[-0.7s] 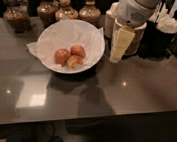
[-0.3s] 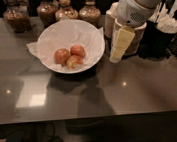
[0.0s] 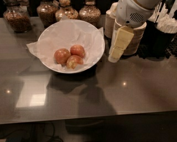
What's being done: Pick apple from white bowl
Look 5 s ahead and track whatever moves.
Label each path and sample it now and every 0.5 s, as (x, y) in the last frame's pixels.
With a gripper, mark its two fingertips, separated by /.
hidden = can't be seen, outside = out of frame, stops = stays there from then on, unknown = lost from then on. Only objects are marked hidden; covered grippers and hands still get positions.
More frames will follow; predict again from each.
robot gripper with yellow fingers: (112, 61)/(111, 16) (96, 63)/(92, 23) (87, 64)/(84, 25) (81, 63)/(80, 26) (74, 63)/(74, 29) (66, 63)/(67, 32) (62, 61)/(63, 37) (60, 60)/(61, 41) (59, 62)/(60, 44) (58, 66)/(58, 48) (57, 66)/(57, 49)

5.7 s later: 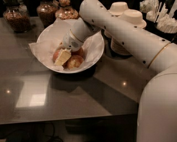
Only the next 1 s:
red apple: (61, 57) (63, 51) (69, 40)
robot gripper with yellow fingers: (56, 66)/(57, 49) (58, 61)/(58, 44) (66, 51)/(62, 34)

